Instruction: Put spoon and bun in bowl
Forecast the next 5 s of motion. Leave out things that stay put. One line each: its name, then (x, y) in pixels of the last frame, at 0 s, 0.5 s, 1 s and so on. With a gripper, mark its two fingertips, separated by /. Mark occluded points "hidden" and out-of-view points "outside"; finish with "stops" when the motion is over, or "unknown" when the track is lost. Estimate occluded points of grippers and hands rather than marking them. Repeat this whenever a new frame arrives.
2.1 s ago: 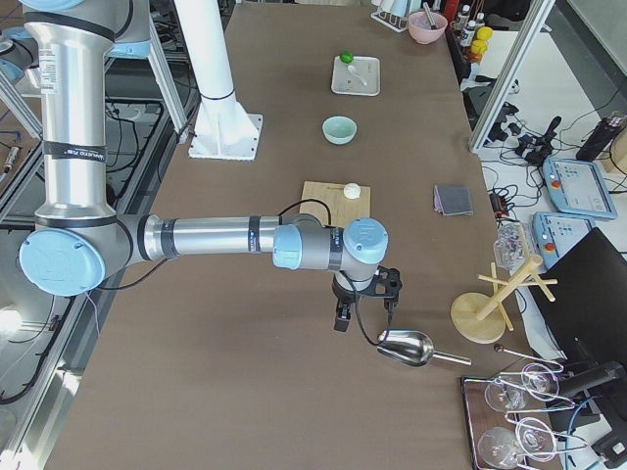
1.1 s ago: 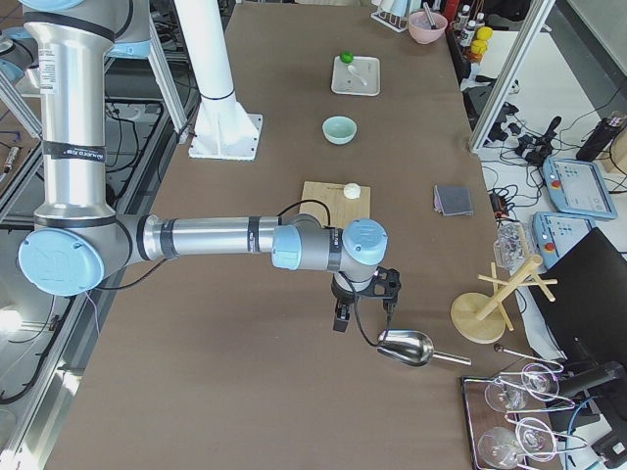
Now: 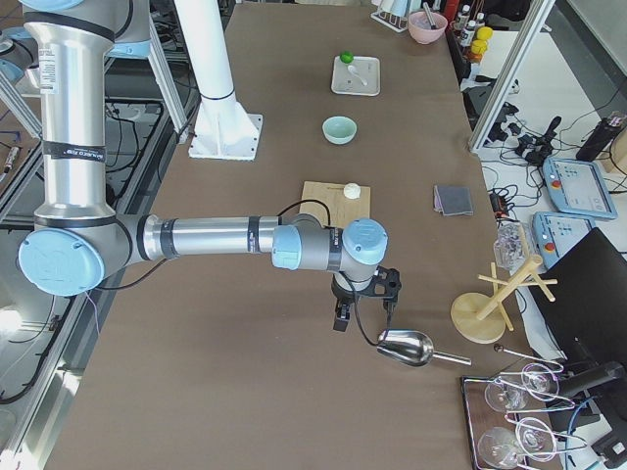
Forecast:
robot's left gripper: outside outside outside (370, 14)/(361, 21) (371, 40)/(359, 44) (369, 59)/(356, 63) (367, 68)/(354, 71) (366, 70)/(354, 75) (363, 74)/(353, 78) stops
robot's right gripper: (343, 292)/(338, 324) (346, 288)/(342, 320) (349, 282)/(346, 315) (359, 271)/(357, 303) (363, 251)/(365, 282) (363, 237)/(366, 266) (360, 218)/(365, 244) (359, 199)/(363, 224) (360, 193)/(364, 217) stops

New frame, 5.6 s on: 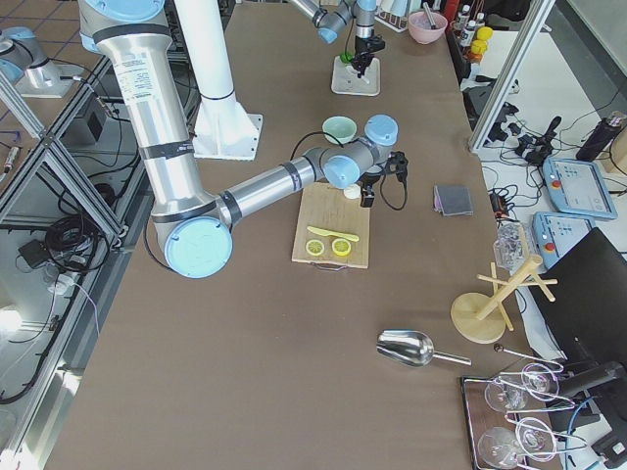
white bun: (352, 191) (352, 191) (352, 191) (352, 191) (352, 189) (357, 177) (361, 166) (359, 151) (357, 136) (347, 130) (334, 132)
white spoon: (357, 73) (363, 74) (369, 75) (366, 84) (363, 91) hidden hidden hidden (350, 128) stops
robot's left gripper: (360, 78)/(358, 79) (369, 76)/(368, 78) (374, 77)/(374, 78) (371, 88)/(371, 88) (368, 93)/(368, 94) (364, 99)/(364, 100) (353, 112)/(353, 113) (351, 118)/(351, 119) (356, 110)/(357, 114) (376, 77)/(375, 84) (379, 55)/(378, 62)
robot's right gripper: (360, 180)/(363, 204) (361, 173)/(364, 195) (357, 173)/(359, 195) (347, 180)/(349, 198) (348, 187)/(350, 200) (354, 177)/(354, 183) (358, 164)/(358, 168) (360, 154)/(360, 157) (357, 140)/(357, 143) (345, 124)/(345, 127) (340, 122)/(341, 125)

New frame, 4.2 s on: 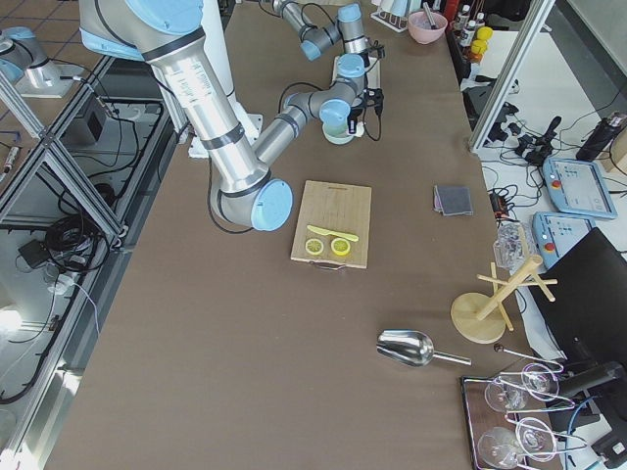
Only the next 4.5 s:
white bun: (356, 129) (340, 131) (334, 132) stops
robot's left gripper: (366, 96)/(366, 101) (379, 62)/(379, 69) (380, 54)/(378, 61) (388, 42)/(386, 51) (390, 18)/(390, 27) (376, 5)/(376, 15) outside outside stops
robot's right gripper: (352, 130)/(352, 133) (342, 122)/(343, 125) (341, 122)/(341, 128) (345, 111)/(346, 130) (361, 140)/(366, 161) (385, 204)/(389, 229) (392, 277)/(398, 310) (383, 305)/(384, 341) (363, 289)/(362, 324) (359, 287)/(358, 322)

